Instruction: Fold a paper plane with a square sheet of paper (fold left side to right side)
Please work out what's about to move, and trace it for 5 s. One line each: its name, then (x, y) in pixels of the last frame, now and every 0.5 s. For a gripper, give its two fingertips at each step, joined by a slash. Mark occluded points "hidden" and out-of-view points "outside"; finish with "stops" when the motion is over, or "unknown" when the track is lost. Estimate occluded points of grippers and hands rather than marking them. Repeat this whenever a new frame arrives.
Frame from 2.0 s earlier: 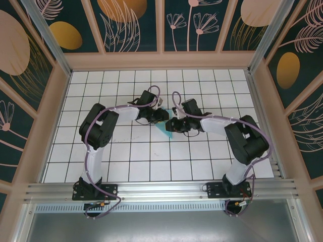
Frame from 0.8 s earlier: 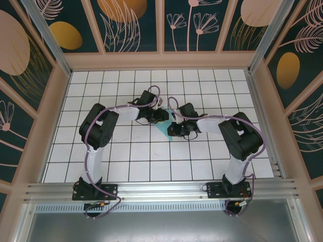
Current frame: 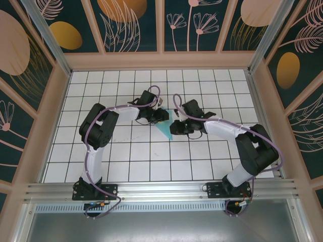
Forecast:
robot's left gripper: (164, 120)/(168, 119) (164, 120)/(168, 119) (164, 120)/(168, 119) (164, 120)/(168, 119) (165, 120)/(169, 119) (165, 121)/(169, 119) (162, 120)/(166, 118) (167, 124)/(171, 122) (168, 122)/(172, 121) (168, 122)/(172, 121) (165, 113)/(169, 112)
robot's right gripper: (171, 131)/(173, 131) (165, 134)/(167, 134) (167, 136)/(169, 136) (169, 137)/(170, 137) (170, 139)/(171, 139) stops

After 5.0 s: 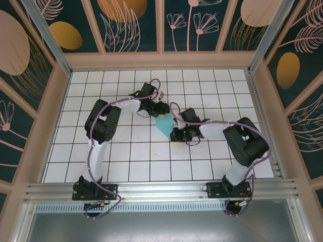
robot's left gripper: (165, 114)/(169, 112) (157, 104)/(162, 103) (159, 100)/(163, 99) (167, 116)/(171, 115) (167, 116)/(171, 115) (167, 115)/(171, 115) (167, 115)/(171, 115) (167, 115)/(171, 115) (167, 115)/(171, 115) (167, 115)/(171, 114) (159, 103)/(165, 101)
robot's right gripper: (172, 140)/(172, 140) (172, 139)/(172, 139) (174, 140)/(175, 140) (174, 140)/(175, 140) (177, 134)/(177, 134) (168, 129)/(169, 129) (169, 128)/(169, 128) (169, 129)/(170, 129) (174, 136)/(174, 136) (177, 140)/(177, 140) (178, 125)/(184, 127)

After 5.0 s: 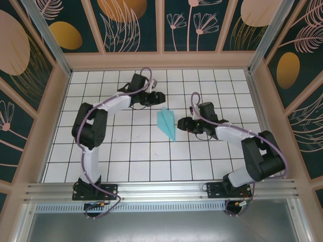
turquoise folded paper: (167, 123) (167, 124) (168, 124) (168, 125) (169, 122) (173, 105) (174, 102) (173, 101) (170, 101) (166, 116) (167, 123)
robot's left gripper: (159, 102)/(165, 101) (152, 111)/(158, 108) (161, 115)/(166, 112) (166, 115)/(170, 113) (168, 112)/(169, 112) (171, 92)/(171, 92) (173, 93)/(173, 93) (169, 95)/(172, 93) (128, 88)/(138, 86) (104, 93)/(117, 89) (104, 95)/(117, 91)
robot's right gripper: (178, 125)/(183, 127) (173, 122)/(175, 123) (175, 122)/(175, 122) (176, 123)/(177, 123) (181, 118)/(188, 120) (180, 116)/(183, 118) (175, 112)/(176, 113) (176, 113)/(177, 114) (169, 109)/(172, 108) (172, 122)/(173, 120) (168, 130)/(172, 125)

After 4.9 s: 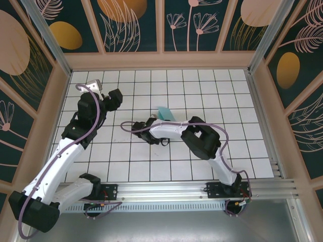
turquoise folded paper: (167, 122) (166, 125) (165, 125) (166, 125) (166, 126) (168, 128) stops
robot's left gripper: (103, 95)/(117, 91) (108, 97)/(123, 93) (141, 114)/(151, 111) (158, 122)/(162, 121) (163, 122)/(164, 122) (164, 124)/(164, 124) (161, 123)/(163, 122) (146, 115)/(154, 115) (161, 133)/(170, 136) (165, 135)/(176, 140) (162, 137)/(171, 142)
robot's right gripper: (170, 128)/(172, 124) (161, 138)/(171, 126) (179, 114)/(196, 111) (186, 119)/(195, 120) (179, 119)/(185, 120) (171, 118)/(175, 118) (172, 119)/(172, 119) (175, 121)/(175, 121) (174, 118)/(174, 118) stops

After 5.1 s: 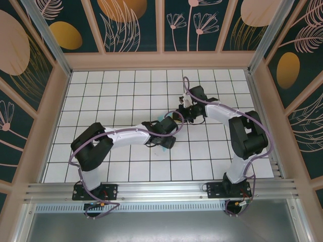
robot's left gripper: (162, 137)/(171, 142) (163, 138)/(168, 141) (163, 139)/(169, 142) (163, 144)/(171, 148) (165, 145)/(170, 147) (166, 146)/(168, 147) (169, 145)/(169, 145) (167, 136)/(176, 139) (163, 136)/(171, 139) (167, 138)/(168, 139) (170, 135)/(170, 135)
robot's right gripper: (172, 119)/(172, 119) (172, 120)/(172, 120) (172, 120)/(172, 121) (172, 121)/(172, 121) (172, 121)/(172, 121) (172, 121)/(172, 121) (172, 121)/(172, 121) (172, 120)/(172, 120) (172, 120)/(172, 120) (172, 120)/(172, 120) (178, 112)/(184, 115)

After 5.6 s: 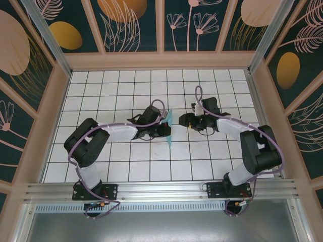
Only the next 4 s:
robot's left gripper: (171, 132)/(171, 132) (167, 134)/(167, 134) (166, 132)/(167, 132) (166, 134)/(167, 133) (160, 129)/(164, 127) (162, 125)/(164, 124) stops
robot's right gripper: (179, 122)/(186, 125) (171, 125)/(178, 127) (166, 123)/(173, 126) (167, 124)/(173, 126) (167, 124)/(173, 126) (167, 124)/(173, 126) (167, 124)/(173, 126) (172, 124)/(178, 126) (168, 122)/(171, 123)

